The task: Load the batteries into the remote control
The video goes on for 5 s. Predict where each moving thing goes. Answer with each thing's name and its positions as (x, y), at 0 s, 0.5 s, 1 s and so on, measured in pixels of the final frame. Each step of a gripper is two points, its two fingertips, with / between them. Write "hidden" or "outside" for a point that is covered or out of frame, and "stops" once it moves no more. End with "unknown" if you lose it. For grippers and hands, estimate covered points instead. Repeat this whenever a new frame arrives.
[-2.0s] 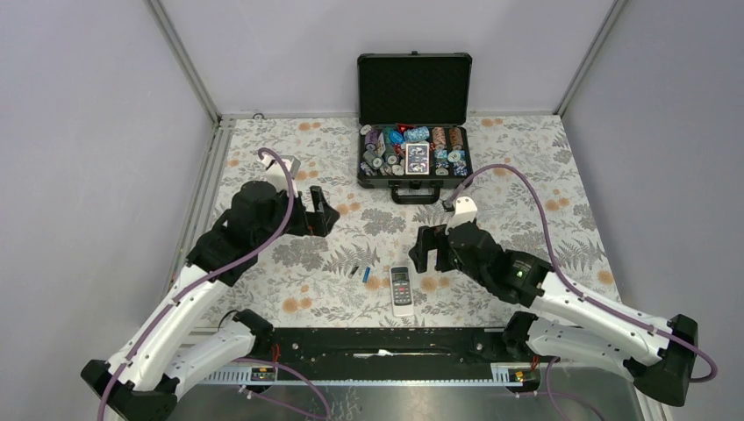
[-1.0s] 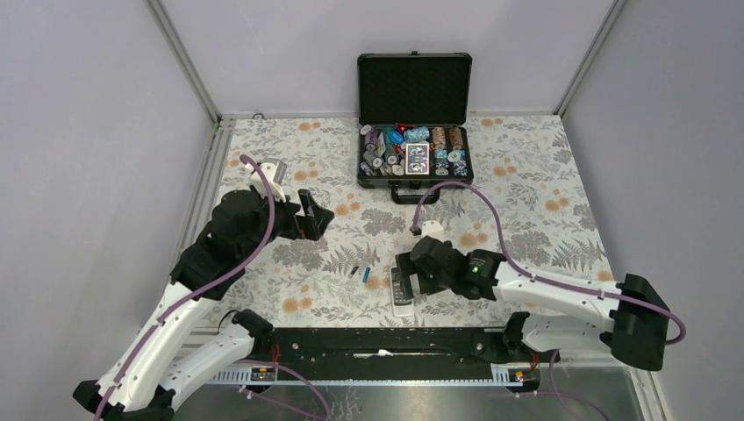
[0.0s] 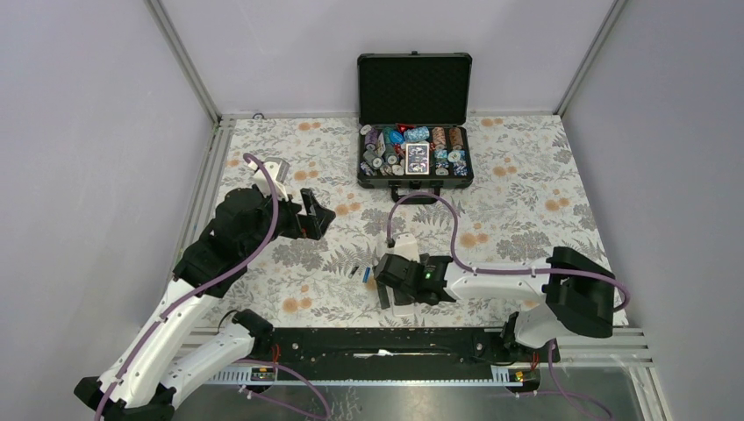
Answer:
white remote control: (401, 290) hidden hidden hidden hidden (385, 265) (379, 262) (373, 268) stops
robot's left gripper: (302, 207)/(334, 212) (302, 207)/(334, 212) (302, 207)/(334, 212) (312, 211)/(342, 216) (331, 222)/(356, 227) (353, 234)/(368, 236) (359, 233)/(368, 235) (363, 238)/(367, 239) (367, 243)/(367, 242) (369, 244)/(368, 242) (363, 243)/(364, 241)
robot's right gripper: (385, 298)/(417, 289) (389, 299)/(418, 292) (393, 298)/(413, 293) (397, 297)/(417, 291) (390, 282)/(408, 275) (381, 275)/(396, 268) (376, 268)/(385, 262) (372, 274)/(376, 268) (371, 272)/(374, 267) (370, 271)/(373, 265) (380, 272)/(389, 261)

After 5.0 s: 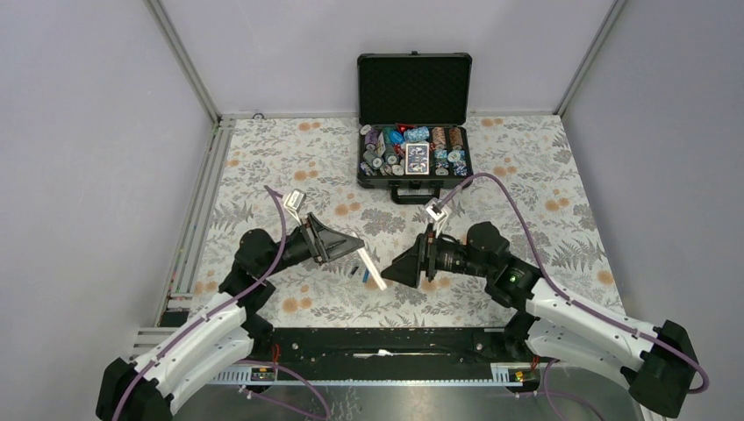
white remote control: (370, 263) (369, 262) (369, 262) (370, 260) (371, 259) (374, 262) (375, 268) (374, 282) (373, 281) (374, 276) (374, 271)
robot's left gripper: (362, 242)/(363, 240) (355, 244)/(360, 237) (354, 244)/(360, 238) (354, 244)/(360, 238) (354, 245)/(362, 236) (357, 247)/(366, 244) (361, 255)/(365, 261) (360, 268)/(360, 280) (360, 275)/(359, 281) (359, 274)/(359, 277) (361, 265)/(362, 267)
robot's right gripper: (381, 272)/(392, 261) (370, 285)/(386, 265) (361, 281)/(381, 258) (368, 272)/(373, 265) (372, 269)/(376, 265) (383, 270)/(387, 265) (388, 287)/(390, 282) (383, 296)/(384, 291) (379, 297)/(380, 293) (379, 296)/(382, 285) (389, 284)/(399, 271)

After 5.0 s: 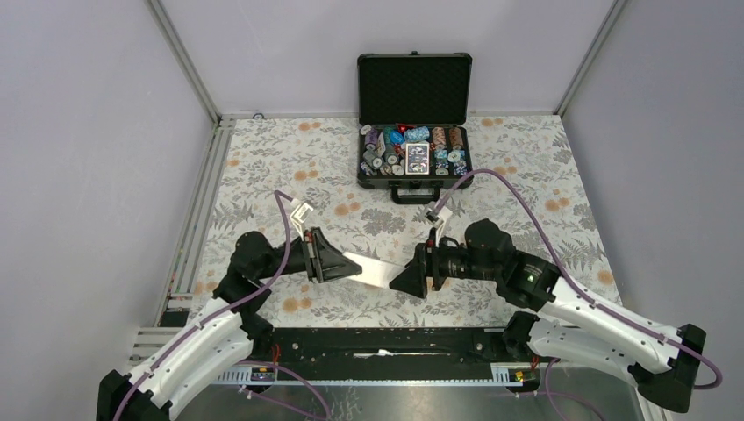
white remote control: (374, 271) (373, 266) (373, 265) (371, 261) (368, 256) (365, 253) (363, 253) (363, 253) (367, 254) (372, 258) (376, 264)
white battery cover: (398, 277) (396, 271) (396, 270) (402, 268) (407, 266) (409, 261) (406, 250) (408, 243) (415, 240) stops
robot's left gripper: (361, 265)/(362, 266) (362, 261)/(361, 262) (362, 260)/(361, 261) (362, 260)/(361, 262) (360, 253)/(360, 254) (356, 250)/(357, 250) (353, 250)/(355, 250) (354, 249)/(356, 249) (358, 251)/(359, 251) (361, 254)/(362, 254) (362, 256)/(364, 255)
robot's right gripper: (390, 283)/(400, 270) (389, 271)/(399, 264) (392, 266)/(397, 263) (398, 268)/(401, 265) (411, 266)/(411, 266) (408, 262)/(408, 262) (406, 252)/(406, 252) (409, 237)/(409, 237) (416, 234)/(416, 234) (419, 236)/(420, 237) (420, 235)/(431, 241)

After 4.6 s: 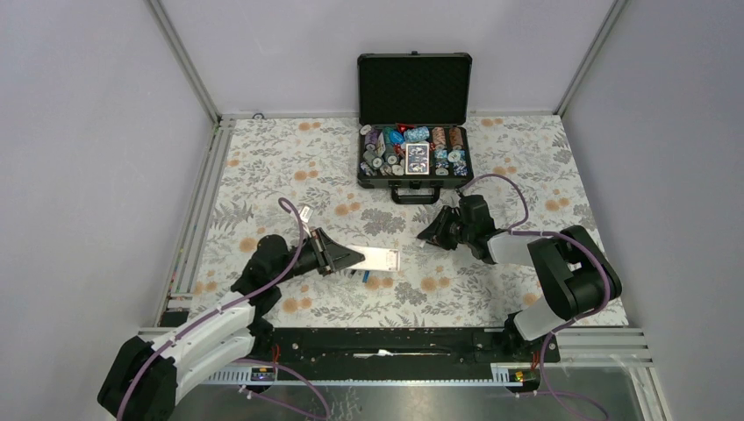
white remote control: (373, 258) (378, 267) (382, 275) (388, 283) (396, 289) stops
robot's left gripper: (362, 256)/(363, 255) (364, 257)/(365, 255) (373, 271)/(375, 269) (381, 283)/(384, 281) (388, 293)/(397, 285) (389, 298)/(405, 291) (376, 303)/(397, 300) (372, 297)/(395, 299) (381, 294)/(383, 294) (383, 274)/(383, 274) (383, 275)/(383, 275)
robot's right gripper: (419, 235)/(423, 237) (422, 235)/(434, 241) (427, 245)/(440, 250) (425, 251)/(438, 256) (422, 262)/(436, 265) (418, 273)/(433, 274) (418, 279)/(433, 280) (416, 294)/(429, 294) (420, 301)/(420, 301) stops

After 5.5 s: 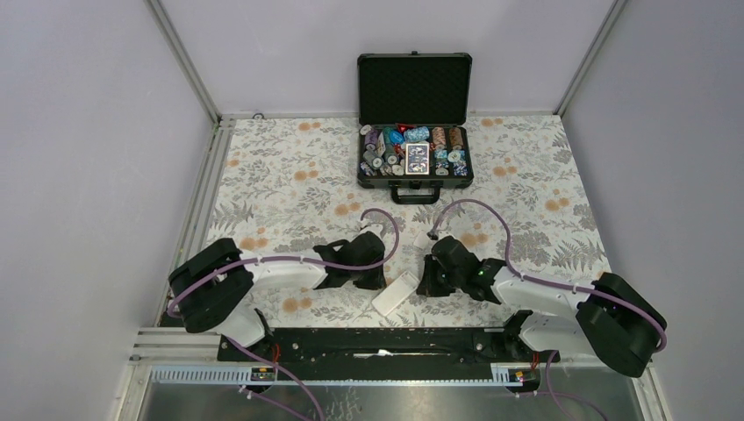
blue battery: hidden hidden hidden hidden hidden hidden hidden (381, 287) (385, 297) (390, 307) (394, 318)
robot's left gripper: (385, 284)/(385, 284) (384, 293)/(385, 293) (376, 291)/(379, 291) (357, 278)/(370, 280) (360, 277)/(371, 278) (365, 277)/(369, 277) (367, 279)/(369, 279) (378, 290)/(379, 290) (390, 312)/(391, 313) (393, 318)/(394, 319) (395, 318)/(395, 319)
robot's right gripper: (418, 291)/(418, 291) (413, 287)/(413, 287) (411, 282)/(412, 282) (411, 278)/(417, 277) (411, 278)/(417, 277) (411, 278)/(417, 277) (409, 278)/(416, 276) (401, 286)/(409, 282) (400, 298)/(405, 290) (400, 313)/(402, 306) (398, 316)/(399, 312)

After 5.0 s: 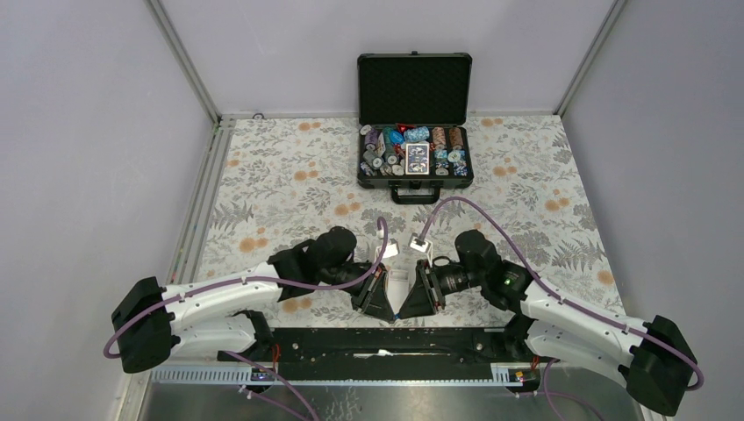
blue battery: (394, 319) (395, 318) (397, 311) (398, 298) (396, 288) (396, 278) stops
robot's left gripper: (395, 318)/(395, 319) (393, 315)/(396, 322) (378, 290)/(391, 301) (356, 270)/(378, 282) (337, 255)/(363, 268) stops
robot's right gripper: (398, 316)/(399, 312) (399, 315)/(399, 315) (402, 307)/(402, 307) (403, 294)/(403, 294) (400, 284)/(400, 284) (399, 276)/(399, 276) (400, 271)/(400, 271) stops

